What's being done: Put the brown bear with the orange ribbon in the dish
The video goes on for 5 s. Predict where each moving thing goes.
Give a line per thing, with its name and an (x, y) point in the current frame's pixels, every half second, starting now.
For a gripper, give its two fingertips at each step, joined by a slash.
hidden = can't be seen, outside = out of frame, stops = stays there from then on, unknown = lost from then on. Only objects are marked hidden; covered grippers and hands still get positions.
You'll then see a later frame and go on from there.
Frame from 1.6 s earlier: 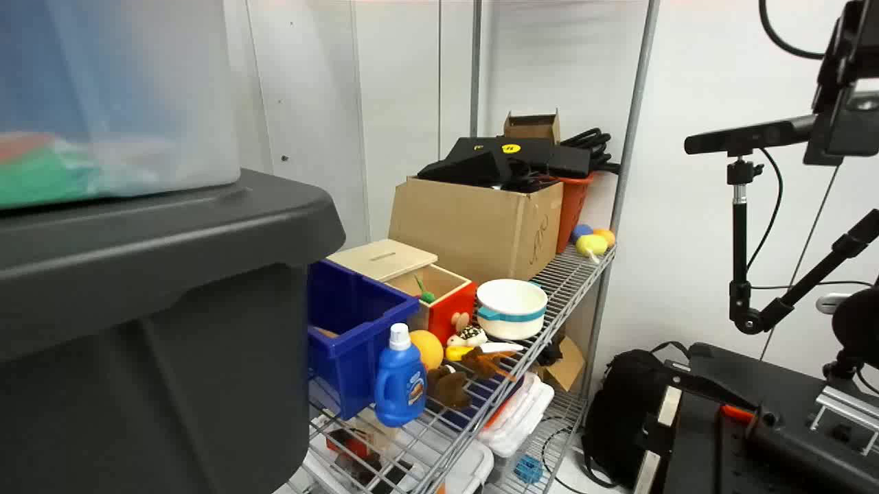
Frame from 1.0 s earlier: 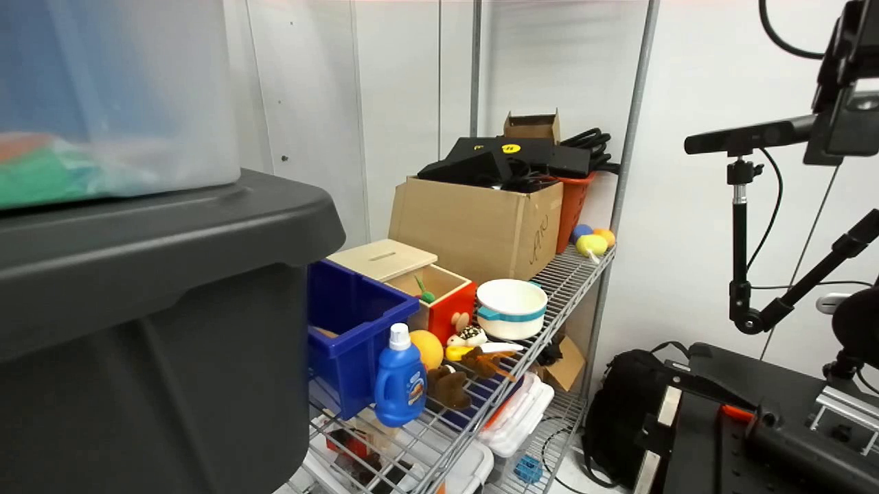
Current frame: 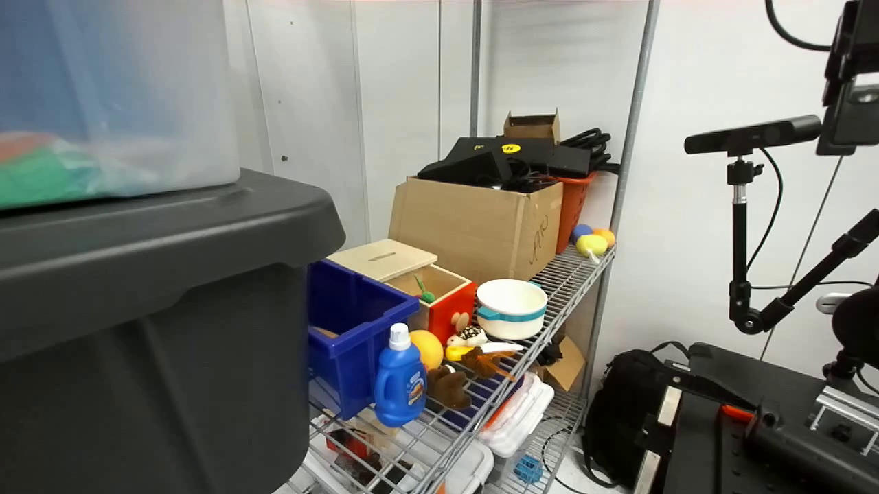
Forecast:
gripper: (837, 155)/(856, 148) (794, 138)/(801, 135) (722, 149)/(718, 156) (680, 159)/(673, 175) (630, 166)/(621, 188) (561, 171)/(555, 191) (555, 209)/(548, 228) (548, 230)/(538, 251) (539, 254)/(520, 277) (540, 265)/(520, 288) (544, 281)/(527, 308)

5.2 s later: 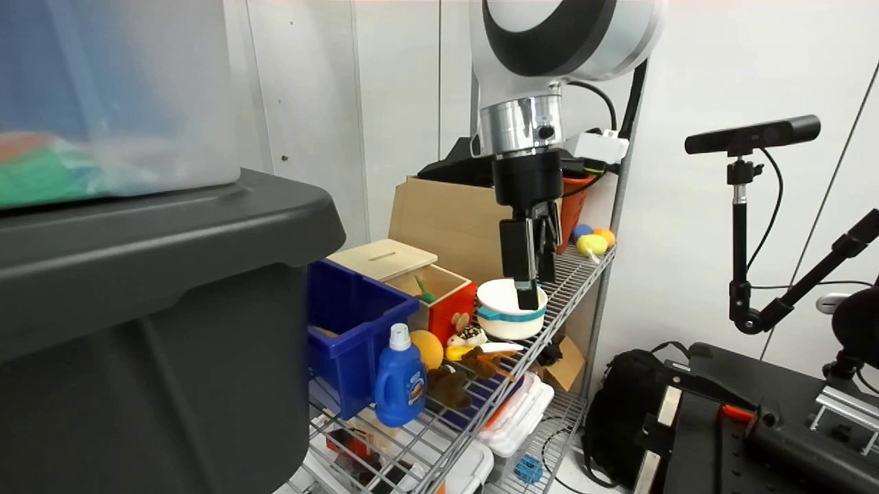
gripper: (547, 282)/(530, 308) (557, 280)/(540, 305) (541, 271)/(525, 297) (508, 293)/(491, 323) (493, 305)/(476, 336) (478, 317)/(460, 349) (474, 325)/(456, 359) (474, 331)/(456, 366) (479, 338)/(462, 373) (497, 347)/(481, 382) (508, 342)/(492, 375)

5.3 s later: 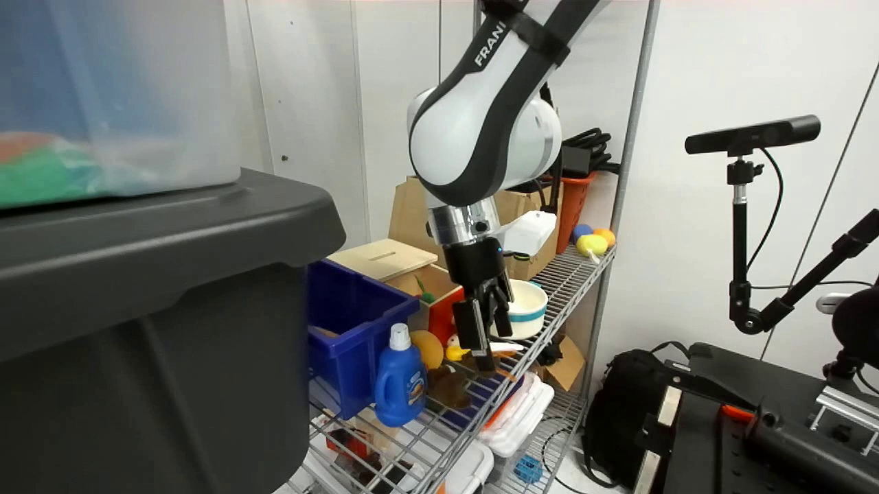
brown bear with orange ribbon: (485, 362) (485, 362) (485, 362) (485, 362) (486, 362) (487, 360) (486, 360) (488, 360) (505, 356) (537, 341) (571, 321)
gripper: (505, 336)/(488, 368) (501, 329)/(484, 361) (498, 331)/(482, 363) (493, 335)/(476, 367) (486, 345)/(477, 365) (480, 355)/(478, 360) (480, 355)/(478, 359) (482, 355)/(480, 359) (496, 351)/(494, 356) (529, 338)/(527, 343) (561, 312)/(558, 316)

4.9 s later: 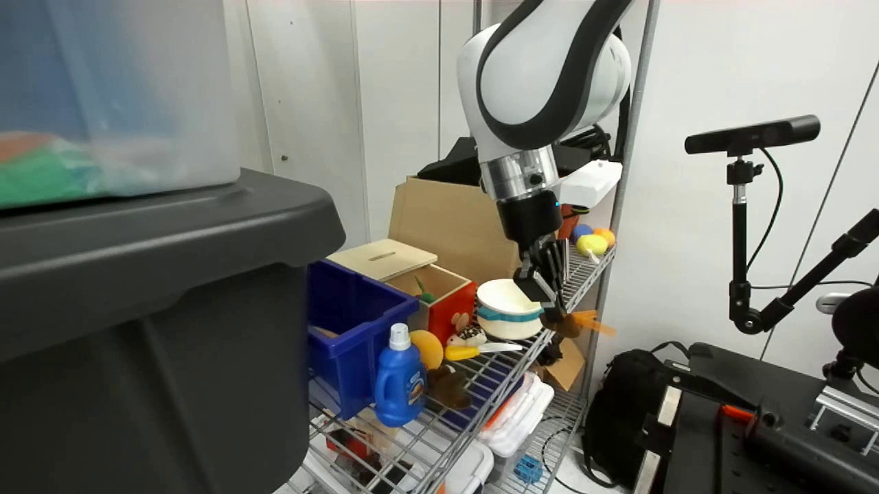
brown bear with orange ribbon: (569, 324) (583, 300) (588, 292) (589, 279) (581, 265) (573, 260) (563, 252) (533, 244) (514, 250) (514, 260) (514, 268)
gripper: (558, 316)/(556, 320) (573, 293)/(571, 297) (578, 285)/(575, 289) (580, 272)/(578, 276) (573, 259)/(571, 263) (567, 254)/(565, 258) (556, 246)/(554, 250) (528, 236)/(526, 240) (508, 244)/(506, 247) (506, 254)/(504, 257) (511, 254)/(506, 262)

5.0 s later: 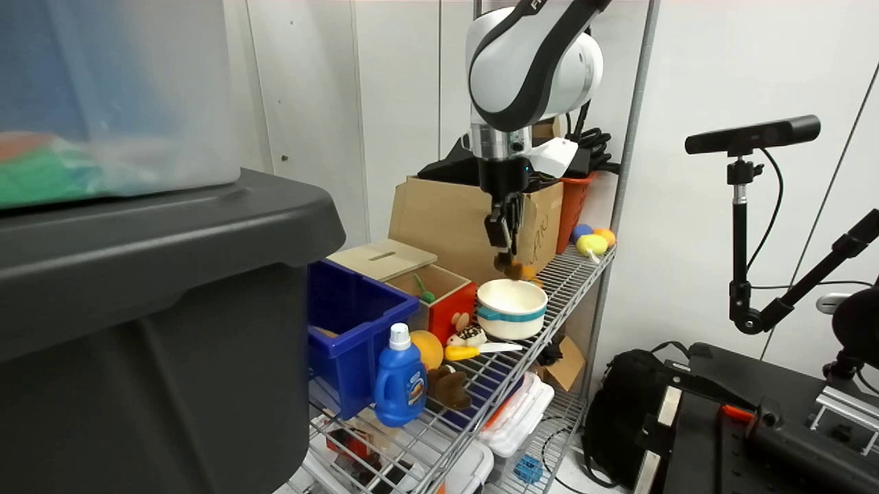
brown bear with orange ribbon: (514, 268) (510, 311) stops
gripper: (511, 254)/(506, 262) (513, 244)/(501, 264) (512, 246)/(499, 269) (513, 254)/(501, 277) (511, 249)/(499, 272) (515, 241)/(500, 264) (505, 242)/(490, 266) (489, 238)/(473, 262) (494, 241)/(478, 266) (501, 245)/(484, 270) (505, 249)/(487, 274)

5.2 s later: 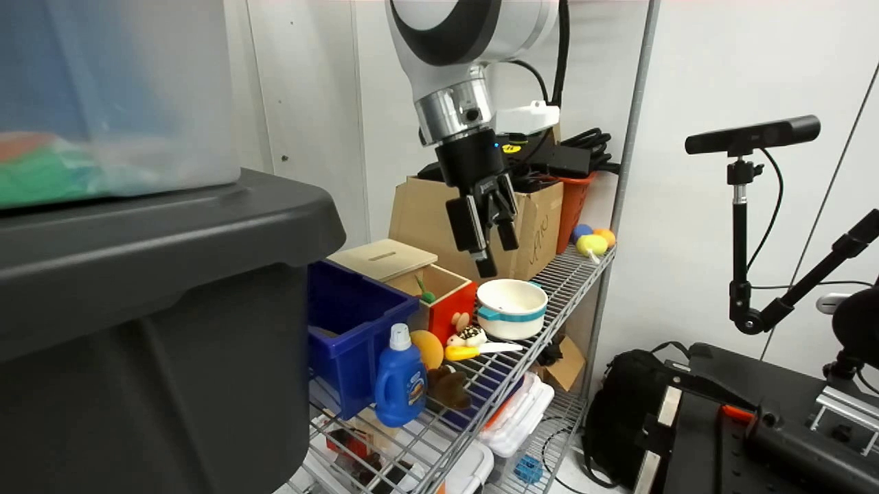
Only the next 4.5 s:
gripper: (511, 249)/(490, 275) (533, 247)/(505, 275) (513, 239)/(481, 268) (487, 240)/(454, 272) (510, 247)/(478, 278) (563, 259)/(531, 289) (602, 263)/(571, 292) (641, 268)/(611, 297) (617, 252)/(587, 279) (613, 248)/(583, 276)

